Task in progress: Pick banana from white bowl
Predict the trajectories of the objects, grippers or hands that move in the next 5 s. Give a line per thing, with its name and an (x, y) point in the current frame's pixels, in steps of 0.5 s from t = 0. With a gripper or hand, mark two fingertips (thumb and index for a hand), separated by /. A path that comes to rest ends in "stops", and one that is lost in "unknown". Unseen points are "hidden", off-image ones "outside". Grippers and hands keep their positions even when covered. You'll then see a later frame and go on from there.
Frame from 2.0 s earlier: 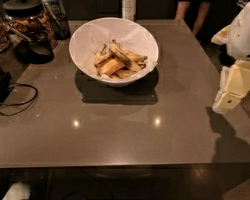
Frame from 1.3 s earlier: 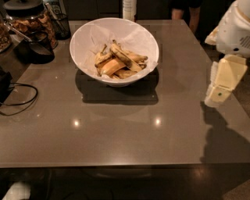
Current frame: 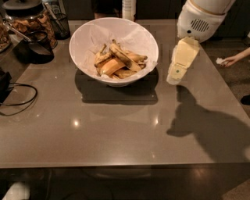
robot gripper: (171, 83)/(172, 77) (172, 82)/(173, 76) (159, 76)/(160, 70) (139, 68)/(141, 62) (128, 62)/(131, 57) (121, 57)/(125, 53) (114, 56)/(121, 52) (112, 59)/(123, 54) (115, 60)/(126, 53) (118, 60)/(128, 53) (118, 62)/(128, 54)
bystander's hand: (221, 61)/(220, 64) outside outside (218, 72)/(218, 74) (218, 72)/(218, 74) (219, 72)/(218, 74) (217, 71)/(217, 73) (216, 70)/(217, 73) outside (219, 72)/(219, 75) outside

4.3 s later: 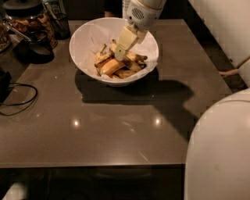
brown-spotted banana: (125, 58) (125, 58) (125, 58) (125, 58) (125, 58) (125, 58) (124, 58) (125, 58) (125, 56) (125, 55) (125, 53)
bystander's hand: (219, 72)/(219, 75) outside outside outside outside outside outside outside outside (163, 8)/(159, 14) outside

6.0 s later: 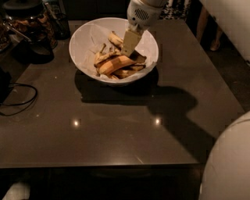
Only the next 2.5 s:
brown-spotted banana: (127, 48) (129, 47) (129, 45) (128, 44) (126, 48) (138, 66)
robot gripper: (125, 56)/(129, 49) (129, 55)/(132, 48) (129, 53)/(132, 46) (128, 54)/(131, 46) (128, 58)/(131, 50) (140, 76)/(142, 67)

